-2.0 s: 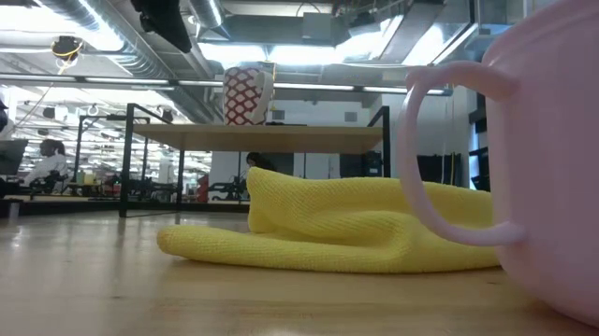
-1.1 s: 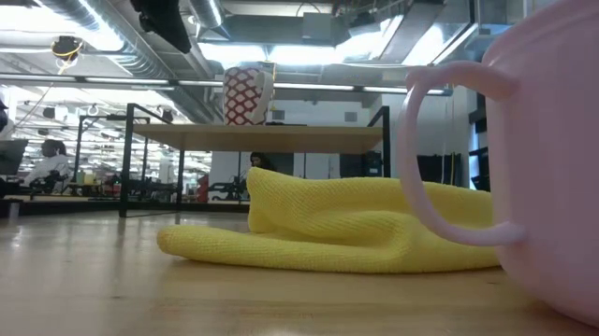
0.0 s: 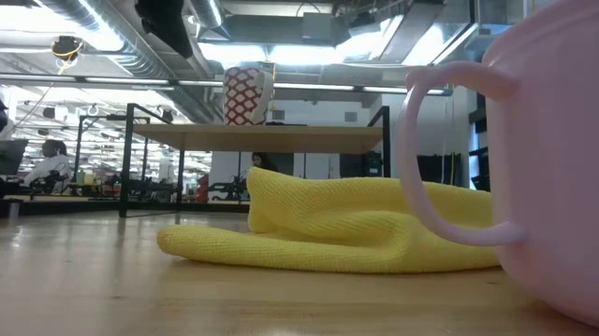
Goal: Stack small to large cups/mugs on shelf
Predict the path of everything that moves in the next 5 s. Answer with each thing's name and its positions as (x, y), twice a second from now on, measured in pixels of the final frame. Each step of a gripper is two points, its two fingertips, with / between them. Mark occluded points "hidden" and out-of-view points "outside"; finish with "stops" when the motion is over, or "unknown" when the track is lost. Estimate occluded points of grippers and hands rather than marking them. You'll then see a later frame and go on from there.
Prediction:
robot's left gripper: (188, 58)/(189, 56) (206, 84)/(208, 83) (218, 86)/(220, 84) (211, 98)/(214, 95) (219, 93)/(222, 89) (227, 92)/(229, 89) (236, 104)/(238, 101) (244, 100)/(246, 96) (252, 97)/(255, 93) (228, 101)/(231, 98) (224, 92)/(227, 88)
robot's right gripper: outside outside (321, 7)/(321, 7) (292, 64)/(292, 64) (278, 86)/(278, 86) (272, 81)/(272, 81) (266, 74)/(266, 74) (263, 72)/(263, 72) (262, 71)/(262, 72) (260, 69)/(262, 72) (264, 73)/(265, 74)

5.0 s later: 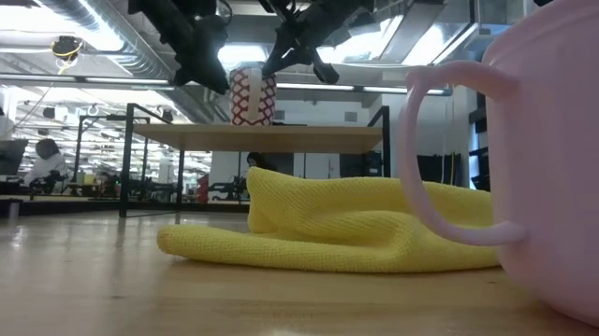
robot's left gripper: (224, 92)/(227, 88) (229, 95)/(232, 92) (241, 103)/(243, 100) (223, 96)/(225, 93) (191, 40)/(191, 35) (172, 1)/outside outside outside outside outside outside
robot's right gripper: (264, 73)/(265, 74) (260, 69)/(261, 71) (256, 65)/(258, 66) (254, 57)/(255, 59) outside (362, 1)/(362, 2) outside outside outside outside outside

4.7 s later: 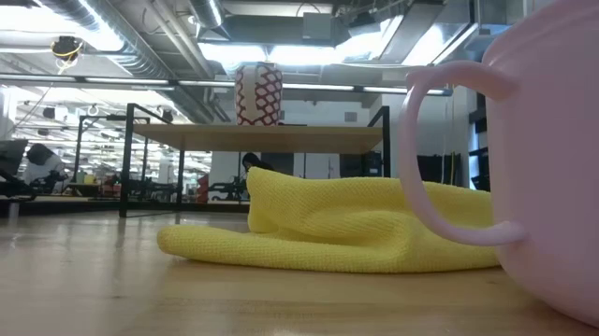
pink mug: (552, 161) (552, 161) (535, 161) (443, 161) (379, 161) (362, 161) (344, 161) stops
robot's right gripper: outside outside (529, 50)/(529, 50) (379, 31)/(379, 31) (178, 11)/(178, 11) outside outside outside outside outside outside

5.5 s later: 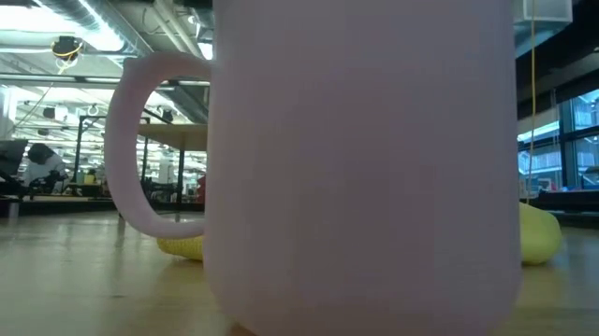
pink mug: (344, 161) (307, 151) (183, 131) (77, 118) (81, 144) (147, 38) (160, 47) (175, 60) (188, 86) (186, 93) (189, 95)
robot's left gripper: (208, 15)/(115, 9) (184, 47)/(148, 47) (82, 43)/(80, 43) (71, 70)/(70, 69) (90, 103)/(90, 103) (145, 2)/(145, 2) outside (182, 33)/(182, 33) (193, 62)/(193, 62) (193, 73)/(193, 73) (194, 73)/(194, 73)

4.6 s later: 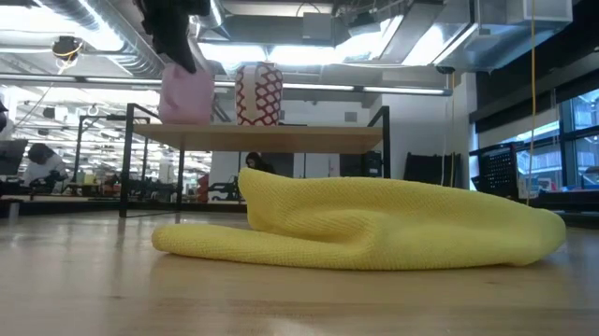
tall translucent teal cup: hidden hidden hidden hidden hidden hidden hidden hidden hidden (385, 11) (372, 27)
robot's left gripper: (193, 73)/(193, 73) (195, 72)/(195, 72) (195, 73)/(195, 72) (203, 30)/(203, 27) outside outside outside outside outside outside outside
robot's right gripper: outside outside outside outside outside outside outside outside outside outside (378, 15)/(379, 15)

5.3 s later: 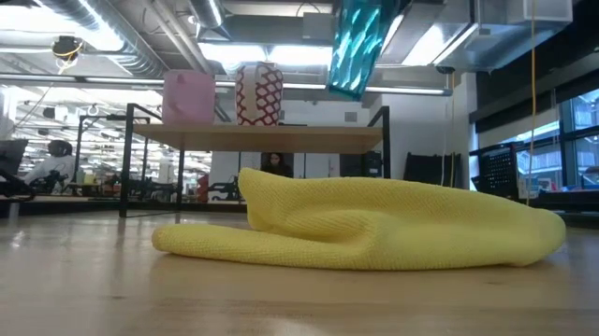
tall translucent teal cup: (358, 43) (348, 64) (345, 68) (342, 74) (342, 74) (339, 75) (336, 77) stops
robot's right gripper: (383, 25)/(384, 25) (372, 48)/(372, 48) (372, 51)/(373, 52) (365, 59)/(365, 59) (364, 60)/(366, 61) (358, 58)/(362, 60) (350, 55)/(355, 58) (348, 55)/(353, 58) (349, 57)/(354, 60) outside outside

